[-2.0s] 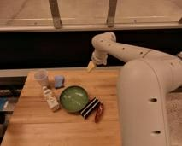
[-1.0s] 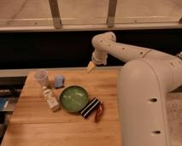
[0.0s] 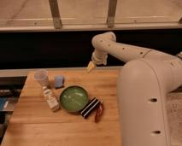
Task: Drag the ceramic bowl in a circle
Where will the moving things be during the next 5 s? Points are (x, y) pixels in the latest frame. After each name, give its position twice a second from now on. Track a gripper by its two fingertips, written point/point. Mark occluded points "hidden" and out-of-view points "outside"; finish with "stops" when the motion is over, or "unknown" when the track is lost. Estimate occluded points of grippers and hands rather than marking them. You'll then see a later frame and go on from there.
green ceramic bowl: (74, 99) (74, 99) (74, 99) (74, 99) (74, 99) (74, 99) (74, 99) (74, 99) (75, 98) (81, 92) (81, 87)
robot's right gripper: (88, 72)/(101, 65) (87, 73)/(101, 65) (83, 81)/(97, 72) (79, 87)/(93, 78) (79, 88)/(92, 79) (77, 91)/(89, 82) (75, 95)/(88, 86) (79, 96)/(85, 91) (83, 93)/(84, 92) (90, 86)/(91, 86) (91, 80)/(92, 80)

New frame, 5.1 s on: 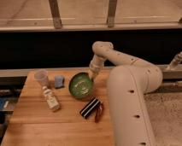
green ceramic bowl: (81, 86) (75, 91) (73, 96) (85, 98) (89, 92) (81, 89) (76, 96) (76, 103) (76, 99) (77, 94) (76, 93)
black and white striped eraser: (90, 108) (90, 108) (91, 108) (96, 109) (99, 108) stops
red chili pepper: (99, 113) (99, 113) (100, 113) (104, 113) (106, 114) stops
robot's right gripper: (90, 79)/(91, 79) (78, 81)/(79, 81) (81, 88)/(82, 88) (95, 91)/(96, 91) (99, 85)/(100, 85) (89, 80)/(90, 80) (83, 87)/(84, 87) (85, 95)/(86, 95) (92, 89)/(93, 89) (92, 81)/(93, 81) (83, 84)/(84, 84)

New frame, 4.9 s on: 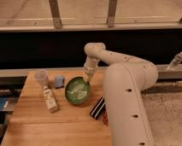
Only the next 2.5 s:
green ceramic bowl: (77, 91) (72, 99) (76, 102) (82, 97) (79, 96) (81, 97)
robot's right gripper: (86, 82)/(87, 82) (77, 90)/(77, 89) (83, 93)/(84, 92) (88, 90)/(94, 88) (81, 91)/(93, 85) (85, 91)/(97, 84)

